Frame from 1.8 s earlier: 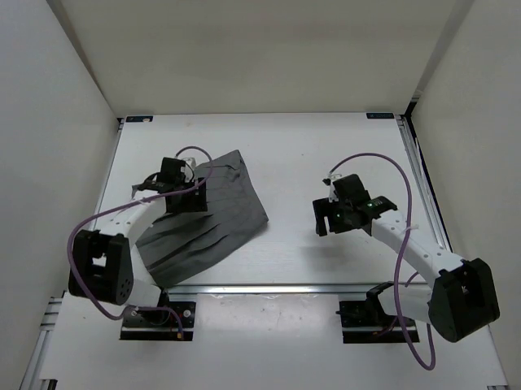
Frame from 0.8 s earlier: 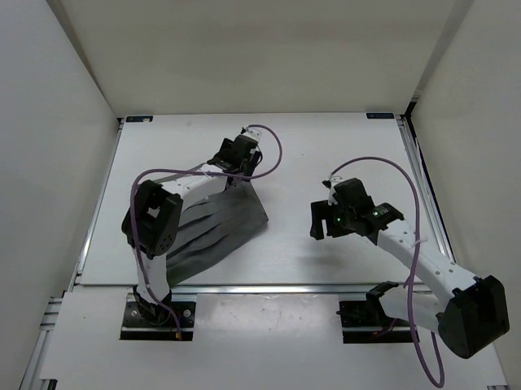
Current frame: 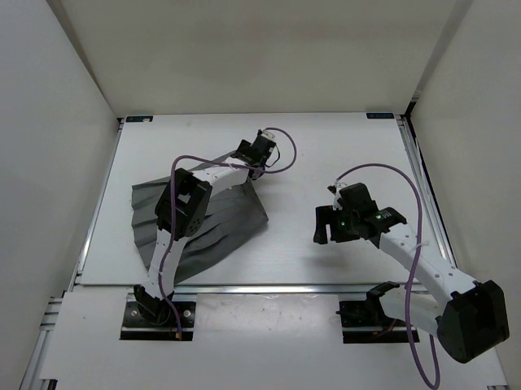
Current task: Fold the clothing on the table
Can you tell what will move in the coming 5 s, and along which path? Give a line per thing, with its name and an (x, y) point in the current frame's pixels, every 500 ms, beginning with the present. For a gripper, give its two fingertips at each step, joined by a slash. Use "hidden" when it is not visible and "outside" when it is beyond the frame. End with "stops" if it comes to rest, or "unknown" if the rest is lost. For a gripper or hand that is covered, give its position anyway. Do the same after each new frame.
gray pleated skirt: (195, 215) (194, 215) (193, 214) (193, 214) (194, 214) (196, 214) (198, 214) (198, 214) (198, 214) (207, 212) (223, 209)
robot's left gripper: (234, 163)/(247, 169) (234, 167)/(236, 168) (230, 166)/(234, 168) (228, 166)/(236, 171) (228, 169)/(228, 169) (299, 146)/(299, 146) (247, 145)/(266, 153) (247, 163)/(262, 174) (238, 163)/(250, 172) (238, 171)/(238, 171) (296, 161)/(296, 161)

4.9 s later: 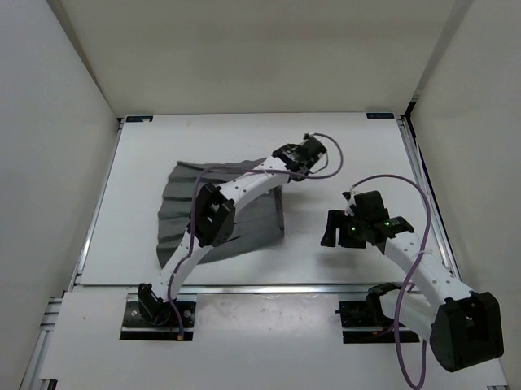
gray pleated skirt: (218, 210) (240, 208) (263, 206) (267, 208) (268, 208) (269, 207) (277, 209) (280, 208) (284, 210) (289, 212) (293, 213)
robot's left gripper: (272, 169)/(272, 169) (221, 123)/(221, 123) (203, 229)/(203, 229) (206, 241)/(206, 241) (208, 244)/(208, 244) (209, 244)/(209, 244) (213, 244)/(221, 245) (208, 251)/(217, 250) (214, 223)/(219, 222) (249, 232)/(253, 232) (249, 254)/(252, 255)
robot's right gripper: (322, 243)/(340, 244) (323, 238)/(341, 240) (319, 237)/(337, 239) (299, 246)/(311, 249) (293, 248)/(301, 254) (287, 253)/(287, 253) (314, 246)/(314, 246) (321, 244)/(321, 244) (327, 245)/(327, 245) (338, 242)/(338, 242) (345, 236)/(345, 236)

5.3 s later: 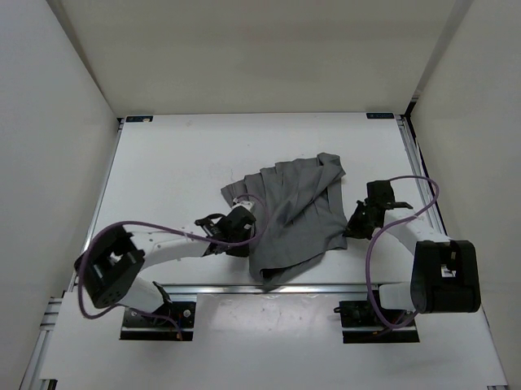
gray pleated skirt: (293, 214) (294, 202) (295, 199) (292, 200) (289, 202) (286, 202) (286, 203) (290, 203) (293, 203) (294, 203) (296, 197)
robot's left gripper: (245, 251)/(248, 252) (251, 210)/(254, 210) (241, 200)/(245, 201) (237, 237)/(240, 237) (237, 256)/(240, 256) (229, 251)/(231, 251) (226, 254)/(228, 254) (218, 249)/(226, 249) (217, 238)/(233, 237) (232, 246)/(243, 245) (239, 224)/(240, 224)
robot's right gripper: (345, 234)/(345, 234) (333, 235)/(333, 235) (333, 232)/(333, 232) (334, 232)/(334, 232) (335, 231)/(335, 231) (330, 235)/(337, 238) (322, 241)/(322, 241) (338, 244)/(338, 244) (338, 244)/(338, 244) (338, 245)/(338, 245) (341, 231)/(341, 231)

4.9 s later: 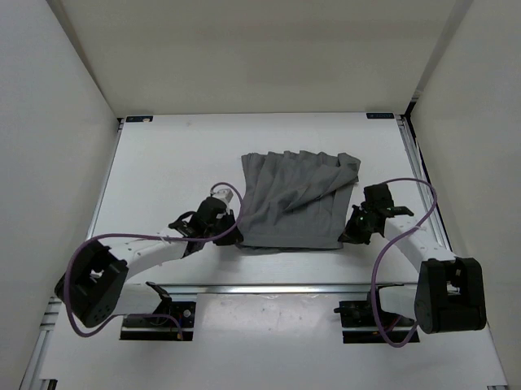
gray pleated skirt: (296, 201) (294, 184) (280, 214) (279, 236) (283, 201) (278, 211) (281, 224) (283, 218) (282, 216) (290, 207) (289, 187)
robot's left gripper: (240, 237)/(241, 237) (234, 203)/(235, 203) (208, 170)/(209, 170) (215, 180)/(216, 180) (227, 108)/(228, 108) (220, 244)/(221, 243) (213, 239)/(214, 239) (217, 227)/(218, 226) (216, 234)/(217, 234) (229, 211)/(230, 211) (234, 191)/(235, 191)
robot's right gripper: (341, 239)/(341, 239) (341, 207)/(341, 207) (348, 182)/(348, 182) (339, 176)/(339, 176) (356, 116)/(356, 116) (330, 245)/(330, 245) (330, 245)/(330, 245) (333, 218)/(333, 218) (333, 232)/(333, 232) (340, 232)/(340, 232) (340, 204)/(340, 204)

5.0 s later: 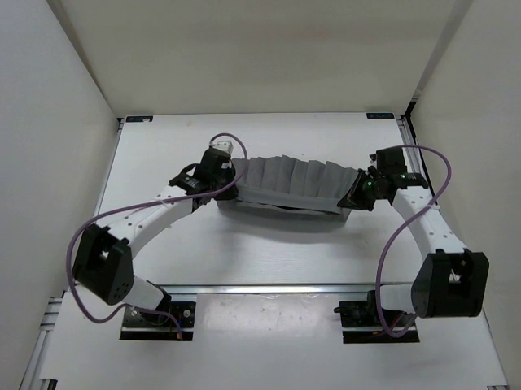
gray pleated skirt: (289, 188) (286, 175) (285, 174) (284, 174) (286, 192) (283, 219) (282, 227) (282, 227) (282, 227) (288, 221) (290, 206)
robot's left gripper: (234, 191)/(235, 191) (226, 162)/(234, 161) (222, 148)/(227, 147) (224, 178)/(224, 178) (222, 201)/(222, 201) (215, 227)/(215, 227) (205, 180)/(205, 180) (212, 195)/(212, 195) (214, 205)/(214, 205) (216, 206)/(216, 206) (218, 208)/(218, 208)
robot's right gripper: (340, 204)/(340, 204) (346, 164)/(357, 171) (327, 157)/(333, 159) (318, 171)/(318, 171) (316, 212)/(316, 212) (310, 252)/(314, 252) (290, 206)/(304, 201) (275, 210)/(284, 204) (272, 218)/(272, 218) (279, 206)/(279, 206) (291, 195)/(291, 195)

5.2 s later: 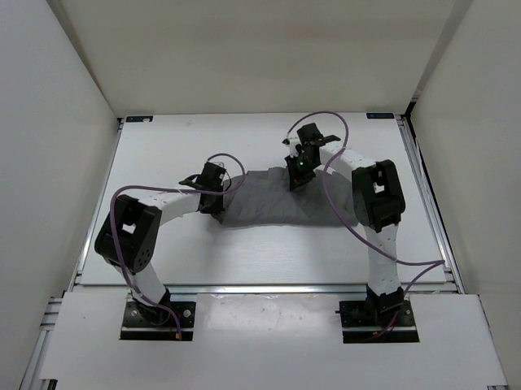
gray pleated skirt: (290, 199) (289, 196) (289, 196) (289, 197) (286, 198) (279, 204) (283, 208) (277, 205) (270, 202) (258, 204) (252, 203)
robot's left gripper: (217, 211)/(217, 211) (216, 202)/(216, 202) (236, 203)/(236, 203) (239, 220)/(239, 220) (238, 220)/(238, 220) (234, 221)/(234, 221) (235, 208)/(235, 208) (227, 204)/(227, 204) (227, 224)/(227, 224) (231, 224)/(231, 224) (223, 225)/(223, 225)
robot's right gripper: (291, 189)/(291, 189) (300, 169)/(321, 166) (346, 189)/(367, 197) (352, 193)/(371, 203) (330, 183)/(341, 192) (319, 205)/(319, 205) (333, 213)/(333, 213) (319, 195)/(319, 195) (295, 185)/(295, 185) (258, 197)/(259, 197) (230, 200)/(240, 201)

